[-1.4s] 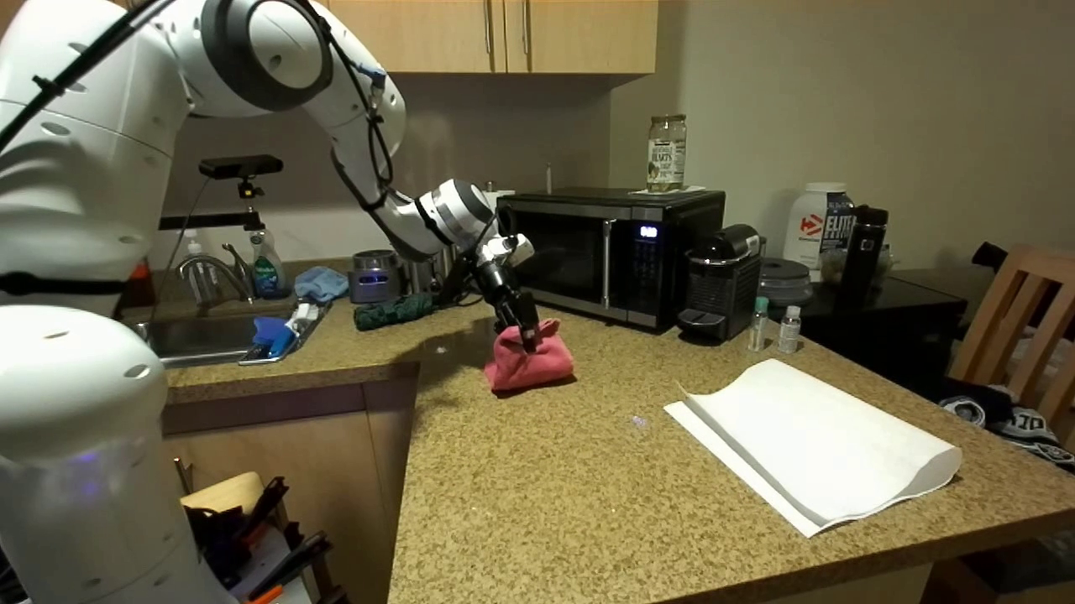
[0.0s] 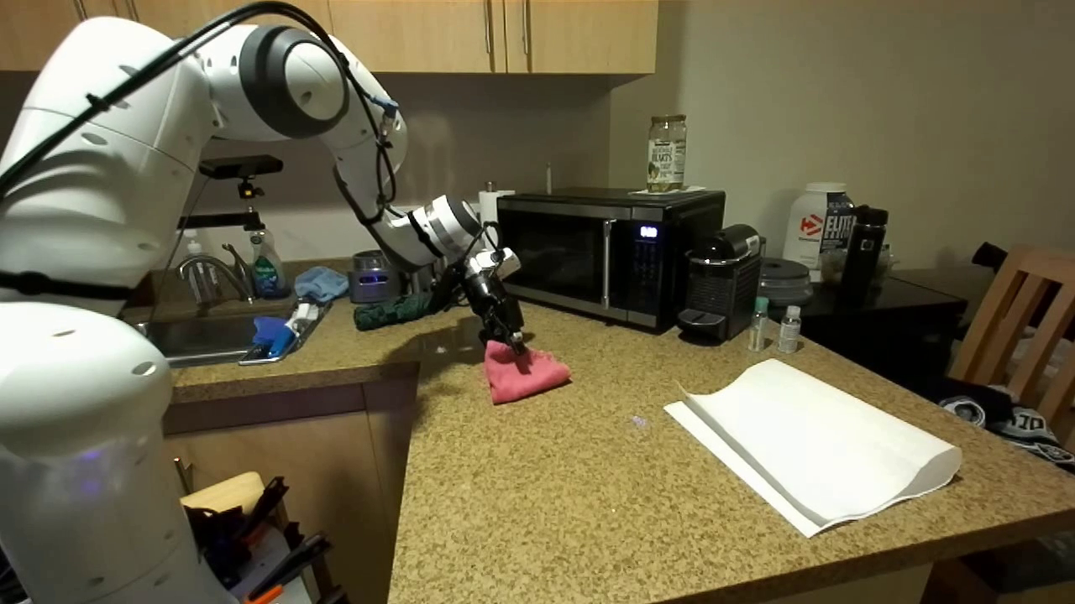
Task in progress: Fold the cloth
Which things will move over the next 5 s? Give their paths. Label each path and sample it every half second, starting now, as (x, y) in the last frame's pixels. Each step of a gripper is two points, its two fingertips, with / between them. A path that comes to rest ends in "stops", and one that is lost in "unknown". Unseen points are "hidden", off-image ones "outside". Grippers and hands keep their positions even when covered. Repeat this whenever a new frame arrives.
gripper: (523, 354)/(513, 367) (524, 344)/(508, 366) (524, 341)/(507, 362) (522, 342)/(506, 359) (522, 341)/(507, 345) (532, 341)/(520, 344) (509, 350)/(498, 351) (492, 350)/(485, 350) (486, 344)/(484, 344) (487, 341)/(479, 340) (486, 342)/(472, 341)

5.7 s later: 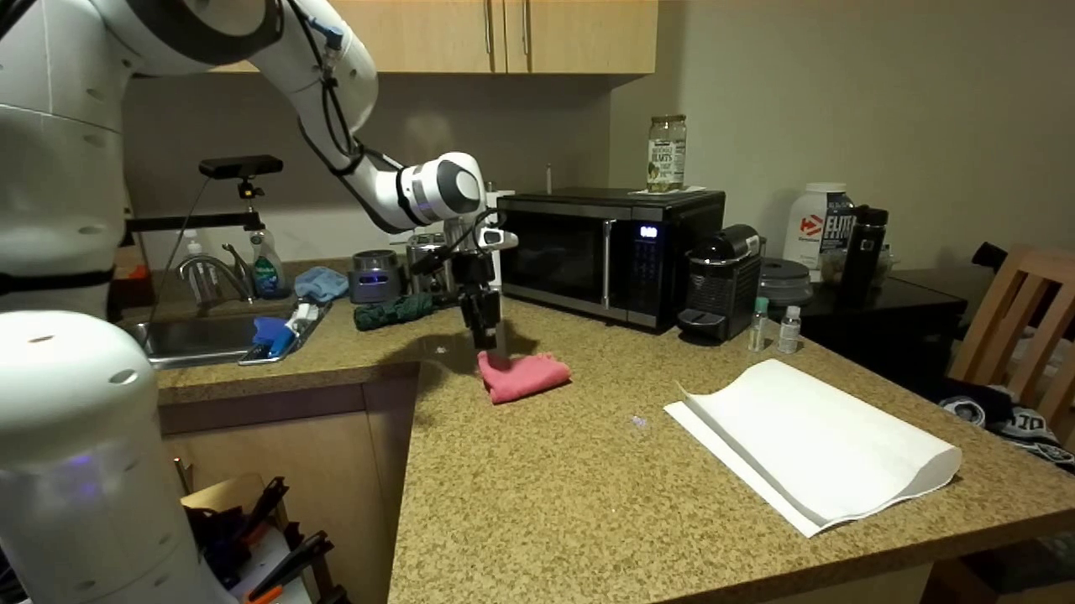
gripper: (492, 349)/(483, 349) (494, 347)/(493, 347) (498, 347)/(491, 347) (503, 349)/(488, 349) (505, 365)/(495, 364) (501, 370)/(499, 370) (506, 372)/(506, 372) (508, 370)/(507, 370) (510, 366)/(509, 366) (516, 355)/(516, 355) (516, 355)/(516, 355)

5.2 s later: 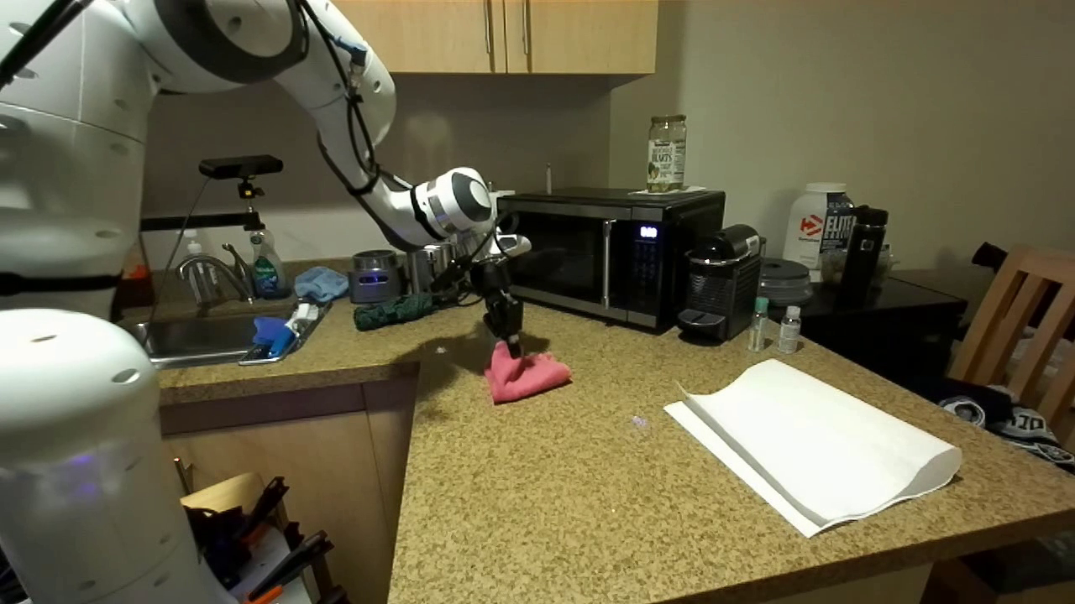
gripper: (517, 356)/(517, 356) (517, 353)/(516, 353) (504, 343)/(503, 343) (498, 345)/(491, 347) (502, 343)/(486, 347) (522, 334)/(506, 332) (523, 348)/(514, 344) (503, 362)/(499, 354) stops

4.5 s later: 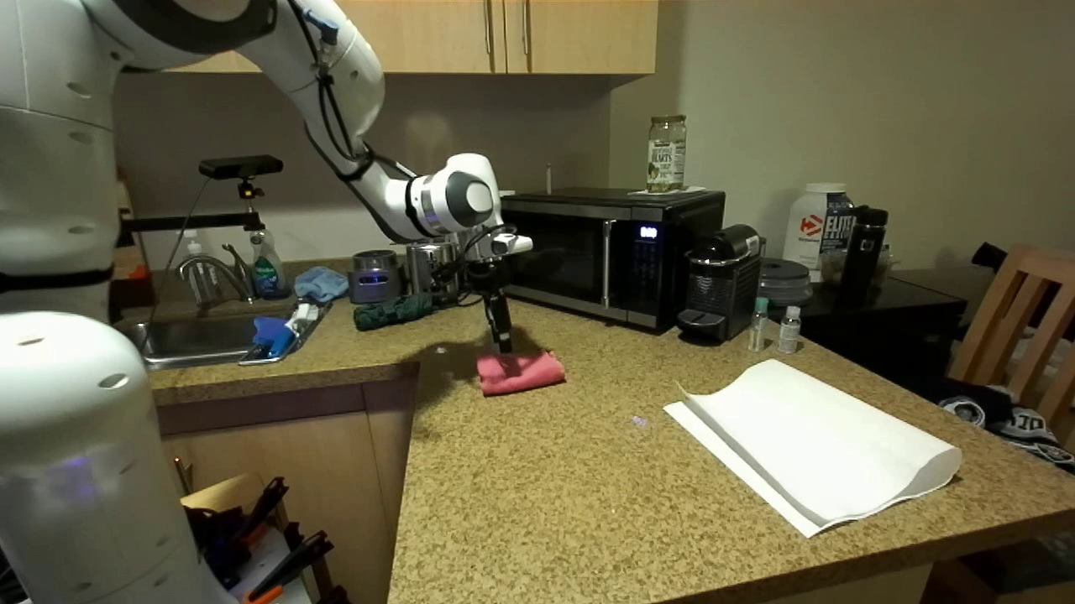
pink cloth: (519, 372) (519, 372) (519, 372) (519, 372) (519, 372) (521, 372) (533, 372) stops
gripper: (507, 352)/(501, 344) (506, 361)/(502, 352) (492, 374)/(488, 365) (486, 374)/(480, 366) (493, 373)/(484, 367) (502, 379)/(489, 373) (513, 384)/(498, 379) (537, 373)/(520, 368) (530, 345)/(513, 341) (506, 323)/(491, 312) (485, 327)/(466, 312)

